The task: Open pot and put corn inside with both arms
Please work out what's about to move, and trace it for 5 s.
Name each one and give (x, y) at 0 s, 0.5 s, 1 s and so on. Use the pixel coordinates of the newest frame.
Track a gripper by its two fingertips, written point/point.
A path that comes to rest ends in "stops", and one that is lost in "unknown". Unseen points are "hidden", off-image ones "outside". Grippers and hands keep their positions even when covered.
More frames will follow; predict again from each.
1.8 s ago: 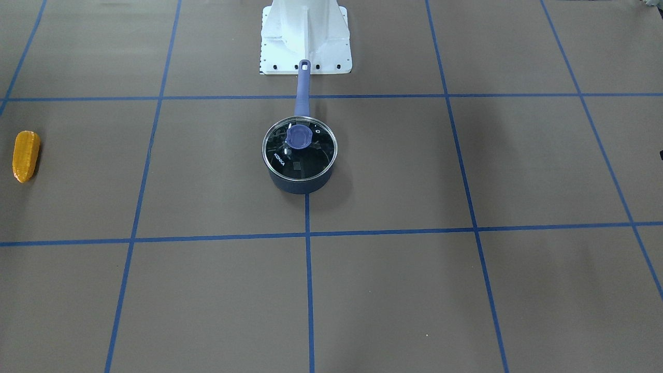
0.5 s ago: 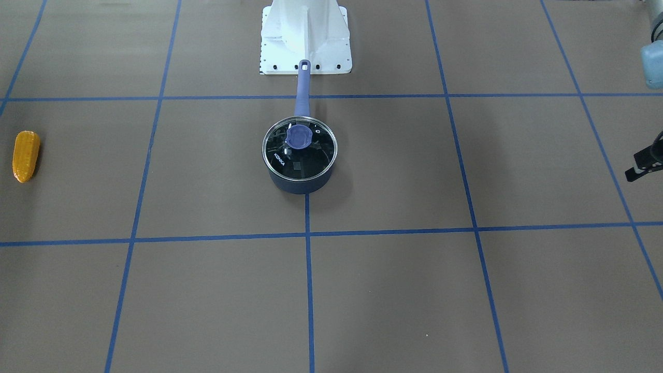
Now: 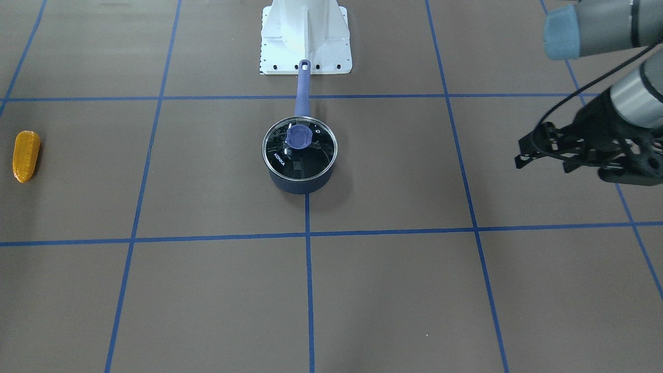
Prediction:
robot's left gripper: (565, 169)/(520, 165) (447, 150)/(402, 145) (360, 133)/(317, 129) (322, 129)/(282, 125) (317, 133)/(277, 129) (318, 133)/(278, 130) (319, 134)/(279, 130) (321, 134)/(281, 131) (322, 135)/(283, 132) (321, 137)/(283, 134) (320, 141)/(284, 138)
robot's right gripper: outside outside outside outside outside outside (5, 159)/outside (32, 161)/outside (46, 159)/(8, 166) stops

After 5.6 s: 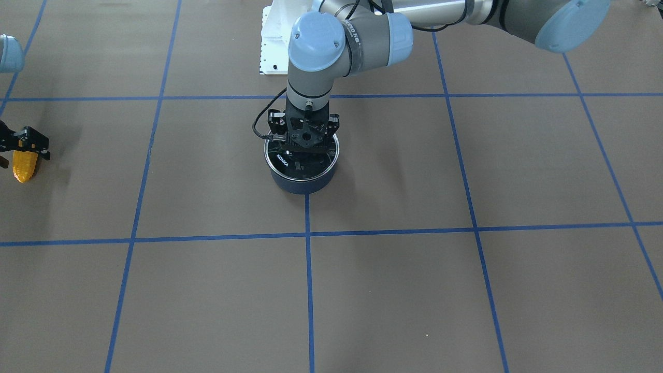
yellow corn cob: (26, 155) (26, 156) (26, 157) (27, 156) (28, 155) (75, 150) (128, 145) (179, 140) (224, 131) (268, 122) (278, 128)
glass lid with blue knob: (301, 149) (310, 154) (320, 158) (355, 166) (389, 173) (434, 175) (480, 176) (521, 177) (531, 178) (542, 178) (535, 182)
robot's left gripper: (314, 141)/(289, 139) (312, 137)/(287, 134) (333, 148)/(306, 145) (356, 158)/(329, 155) (398, 165)/(372, 160) (461, 169)/(435, 162) (507, 172)/(482, 164) (540, 175)/(515, 166) (556, 176)/(531, 167) (556, 177)/(532, 168) (542, 183)/(519, 173)
robot's right gripper: (48, 159)/(10, 166) (46, 158)/(8, 165) (47, 152)/(12, 160) (39, 151)/(22, 156) (42, 150)/(25, 156) (64, 152)/(45, 158) (110, 146)/(91, 153) (199, 131)/(181, 138) (259, 117)/(241, 125) (284, 117)/(268, 125) (289, 119)/(272, 126)

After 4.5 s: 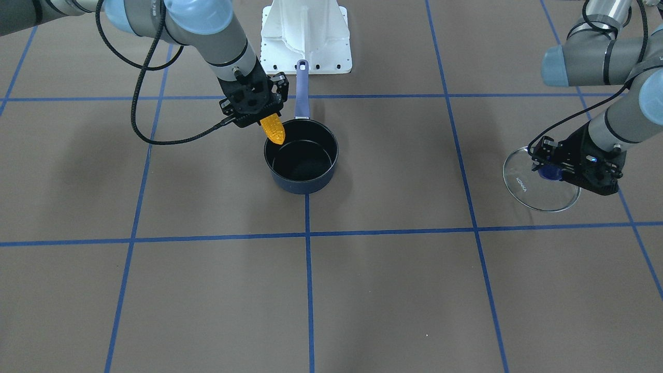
yellow corn cob: (269, 122) (278, 128) (287, 133) (296, 139) (300, 146) (303, 152) (306, 157) stops
glass lid with blue knob: (542, 178) (535, 182) (527, 186) (520, 191) (514, 193) (509, 196) (504, 198) stops
robot's left gripper: (555, 177)/(532, 168) (541, 183)/(519, 173) (538, 189)/(515, 180) (537, 190)/(514, 181) (534, 190)/(512, 181) (520, 191)/(499, 183) (520, 197)/(499, 188) (524, 199)/(495, 186) (540, 196)/(506, 181) (616, 182)/(576, 171) outside/(628, 149)
robot's right gripper: (285, 117)/(268, 125) (289, 119)/(272, 126) (300, 131)/(284, 139) (305, 132)/(288, 141) (314, 125)/(280, 142) (313, 125)/(279, 142) (312, 125)/(278, 142) (311, 126)/(276, 143) (307, 129)/(272, 146) (289, 138)/(251, 154) (220, 166)/(174, 179)

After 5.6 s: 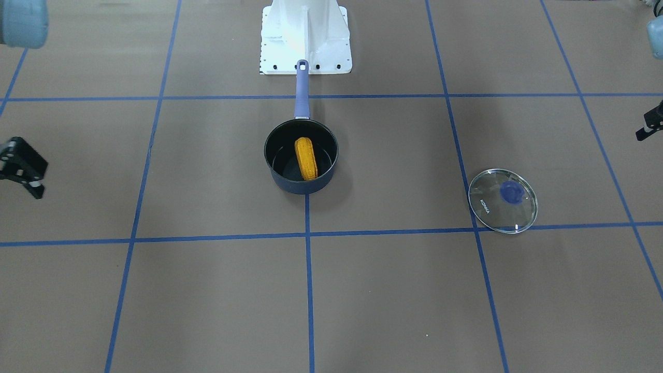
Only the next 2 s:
robot's right gripper: (43, 196)/outside outside outside outside outside

